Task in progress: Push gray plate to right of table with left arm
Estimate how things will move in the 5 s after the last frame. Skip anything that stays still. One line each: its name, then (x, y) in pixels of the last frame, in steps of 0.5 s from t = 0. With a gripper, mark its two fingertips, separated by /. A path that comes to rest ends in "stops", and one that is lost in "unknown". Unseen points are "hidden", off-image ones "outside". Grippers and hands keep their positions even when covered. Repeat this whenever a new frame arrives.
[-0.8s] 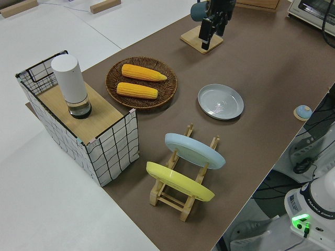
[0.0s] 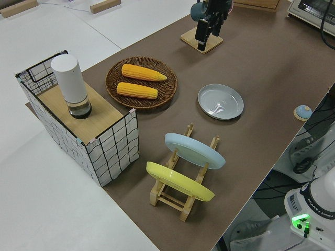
gray plate: (221, 101) (221, 101) (221, 101) (221, 101) (221, 101) (221, 102) (220, 102) (220, 101) (220, 99) (227, 88) (239, 76)
black robot gripper: (201, 50)/(216, 36) (200, 68)/(215, 53) (200, 86)/(214, 71) (200, 103)/(213, 88) (203, 113)/(215, 98) (205, 118)/(214, 106) (207, 116)/(211, 111) (207, 115)/(209, 112) (207, 113)/(209, 111) (218, 102)/(219, 100) (233, 91)/(234, 88)

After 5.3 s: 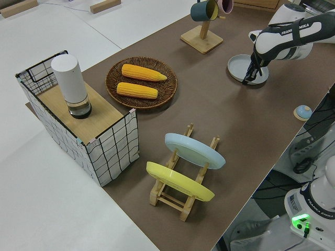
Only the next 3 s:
gray plate: (248, 70) (256, 67) (263, 65) (270, 63) stops
black robot gripper: (244, 84)/(245, 82) (253, 82)/(254, 80) (261, 80)/(263, 77) (267, 76)/(269, 73) (260, 64)/(265, 57) (249, 54)/(257, 44) (224, 55)/(238, 40)

